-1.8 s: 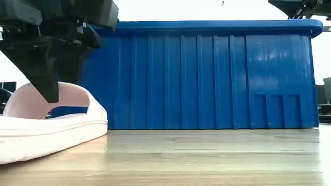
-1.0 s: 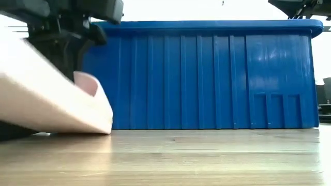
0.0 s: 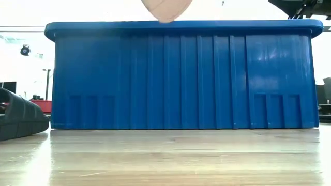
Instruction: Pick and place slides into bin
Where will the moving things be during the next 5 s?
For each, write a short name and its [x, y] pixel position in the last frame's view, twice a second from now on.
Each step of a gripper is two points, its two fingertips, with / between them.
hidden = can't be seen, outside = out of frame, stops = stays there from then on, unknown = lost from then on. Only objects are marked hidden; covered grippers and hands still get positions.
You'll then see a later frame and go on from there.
robot's left gripper: outside outside outside [162, 43]/[162, 43] [169, 61]/[169, 61] [171, 66]/[171, 66] [174, 64]/[174, 64] [171, 67]/[171, 67] [178, 74]/[178, 74] [179, 73]/[179, 73] [181, 73]/[181, 74]

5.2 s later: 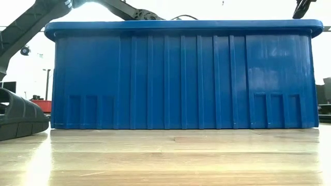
robot's left gripper: [181, 74]/[181, 74] [181, 69]/[181, 69] [182, 73]/[182, 73] [178, 75]/[179, 78] [178, 63]/[181, 66] [174, 45]/[176, 46] outside outside outside outside outside

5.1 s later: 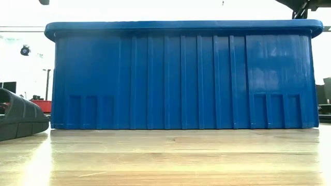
black slide sandal: [18, 117] [18, 117] [18, 117] [19, 117] [19, 117] [18, 110] [26, 69] [56, 17] [130, 0] [141, 3] [138, 14]
robot's left gripper: outside [5, 28]/outside outside outside [1, 93]/outside outside outside outside outside outside [141, 11]/[141, 11]

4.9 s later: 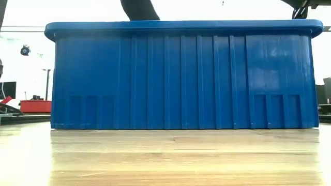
black slide sandal: [140, 10] [132, 28] hidden hidden hidden hidden hidden hidden hidden hidden hidden
robot's left gripper: [133, 4]/[133, 4] [143, 47]/[143, 47] [139, 62]/[139, 62] [142, 81]/[142, 81] [146, 86]/[146, 86] [145, 86]/[145, 86] [145, 90]/[145, 90] [145, 91]/[147, 95] [150, 85]/[153, 89] [148, 79]/[149, 81] [135, 21]/[137, 16]

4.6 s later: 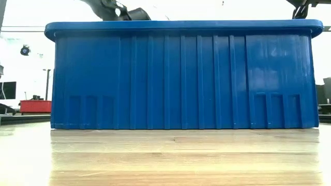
robot's left gripper: [146, 72]/[148, 74] [131, 3]/outside outside outside outside outside outside outside outside outside outside

